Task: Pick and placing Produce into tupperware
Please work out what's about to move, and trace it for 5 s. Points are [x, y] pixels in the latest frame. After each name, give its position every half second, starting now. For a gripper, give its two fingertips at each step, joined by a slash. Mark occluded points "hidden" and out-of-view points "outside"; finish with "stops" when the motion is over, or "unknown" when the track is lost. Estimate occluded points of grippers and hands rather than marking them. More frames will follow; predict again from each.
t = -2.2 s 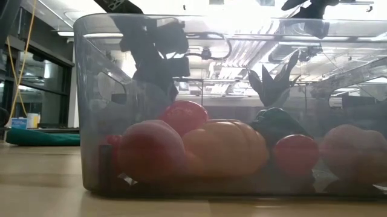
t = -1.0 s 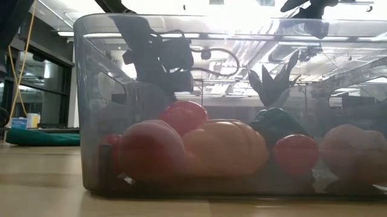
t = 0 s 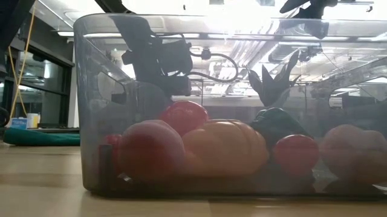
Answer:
red apple: hidden hidden hidden [197, 89] [196, 55] [181, 31] hidden hidden hidden hidden hidden
robot's left gripper: [170, 141]/[163, 141] [170, 140]/[166, 139] [185, 127]/[182, 126] [198, 96]/[196, 94] [199, 63]/[197, 58] [180, 39]/[177, 29] [165, 17]/[160, 2] outside outside outside [221, 52]/[218, 33]

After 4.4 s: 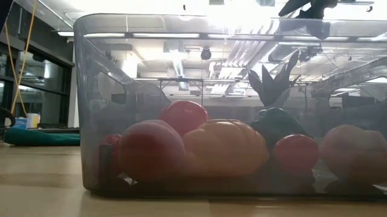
red apple: hidden hidden [246, 43] [255, 51] [271, 64] [282, 64] [295, 102] [323, 147] [334, 149] stops
red tomato: [296, 155] [296, 155] [296, 155] [296, 155] [296, 155] [296, 155] [297, 156] [297, 156] [304, 157] stops
pale peach: [354, 154] [354, 154] [354, 154] [354, 154] [354, 154] [354, 154] [355, 154] [362, 155] stops
robot's left gripper: outside [209, 50]/[204, 32] [237, 70]/[238, 51] [261, 61]/[267, 38] [258, 95]/[264, 75] [271, 96]/[280, 76] [271, 96]/[280, 75] [269, 98]/[282, 67] [241, 70]/[247, 44] [194, 76]/[194, 61] [183, 60]/[184, 50]
robot's right gripper: [278, 17]/[281, 29] [279, 18]/[281, 30] [286, 9]/[287, 22] [290, 6]/[290, 19] stops

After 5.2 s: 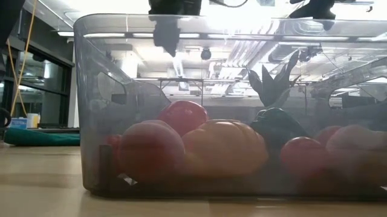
robot's left gripper: [174, 57]/[175, 48] [164, 72]/[167, 67] [151, 110]/[151, 108] [162, 111]/[157, 111] [172, 108]/[166, 108] [173, 117]/[167, 116] [174, 127]/[169, 127] [176, 127]/[171, 128] [178, 126]/[173, 126] [177, 133]/[172, 133] [176, 135]/[171, 135]
robot's right gripper: [289, 4]/[289, 17] [285, 3]/[286, 16] [279, 12]/[282, 24] [272, 21]/[276, 32] [264, 2]/[267, 15] stops

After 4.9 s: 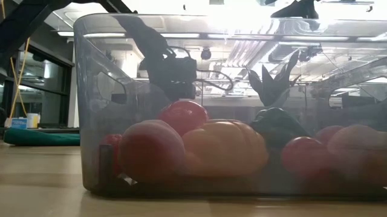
small dark red fruit: hidden hidden hidden hidden hidden hidden hidden [207, 69] [209, 42] [209, 13] [209, 2]
robot's left gripper: [176, 135]/[171, 135] [177, 136]/[172, 135] [177, 136]/[173, 136] [177, 136]/[173, 136] [176, 136]/[173, 136] [173, 135]/[170, 135] [196, 105]/[194, 104] [210, 74]/[208, 71] [213, 51]/[210, 45] [209, 26]/[203, 15] [223, 4]/outside
robot's right gripper: [264, 5]/[268, 17] [264, 5]/[268, 17] [264, 5]/[268, 17] [264, 5]/[268, 17] [264, 5]/[268, 17] [264, 5]/[268, 17] [264, 5]/[268, 17] [264, 4]/[267, 16] outside/[271, 10] outside outside

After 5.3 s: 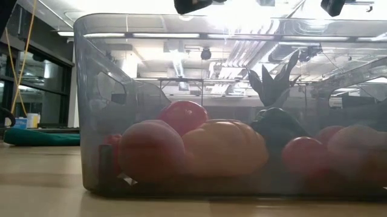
small dark red fruit: hidden [209, 36] [214, 66] [223, 71] [235, 68] hidden hidden hidden hidden hidden hidden
robot's left gripper: [222, 8]/outside [204, 55]/[209, 43] [211, 88]/[216, 77] [217, 92]/[223, 82] [230, 89]/[237, 79] [226, 93]/[241, 73] [199, 75]/[204, 63] [180, 82]/[180, 77] [175, 88]/[173, 83] [141, 97]/[137, 92] [81, 103]/[76, 98]

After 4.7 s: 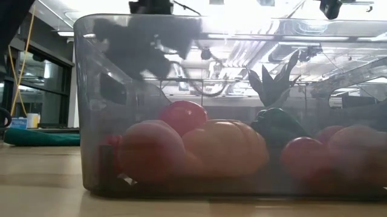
robot's left gripper: [108, 105]/[103, 100] [97, 89]/[93, 82] [148, 58]/[148, 52] [149, 87]/[156, 82] [159, 109]/[170, 104] [174, 109]/[186, 104] [195, 87]/[207, 79] [197, 105]/[211, 101] [186, 121]/[200, 119] [185, 134]/[199, 133] [183, 137]/[198, 136]
robot's right gripper: outside outside/[293, 0] outside/[279, 3] [260, 4]/[263, 16] [268, 14]/[270, 24] [276, 15]/[277, 24] [282, 15]/[282, 24] [287, 12]/[286, 22] stops

